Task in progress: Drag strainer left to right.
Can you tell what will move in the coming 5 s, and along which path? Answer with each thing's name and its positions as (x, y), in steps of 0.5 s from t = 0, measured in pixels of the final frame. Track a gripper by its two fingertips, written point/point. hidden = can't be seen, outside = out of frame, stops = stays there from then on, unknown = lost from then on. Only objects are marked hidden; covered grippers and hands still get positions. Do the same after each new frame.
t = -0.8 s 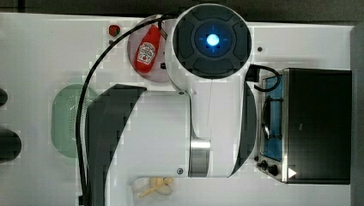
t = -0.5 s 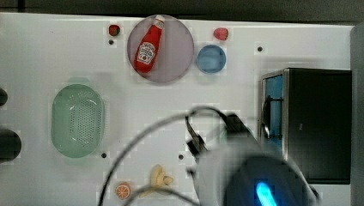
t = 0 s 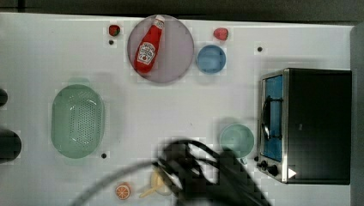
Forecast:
green oval strainer: (78, 121) (78, 121) (78, 121) (78, 121) (79, 121) (85, 122) (93, 123) (103, 124) (123, 124) (150, 124) (173, 123)
gripper: (214, 193)/(184, 152) (118, 146)/(96, 117) (69, 153)/(56, 126) (68, 141)/(64, 115) (96, 138)/(96, 115) (99, 128)/(98, 105) (105, 127)/(106, 104) (121, 136)/(123, 113) (140, 137)/(141, 114) (170, 137)/(172, 114) (190, 132)/(191, 109)

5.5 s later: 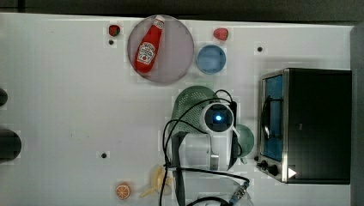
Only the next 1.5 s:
gripper: (209, 134)/(211, 111) (211, 130)/(210, 107) (204, 134)/(196, 107) (202, 144)/(185, 110)

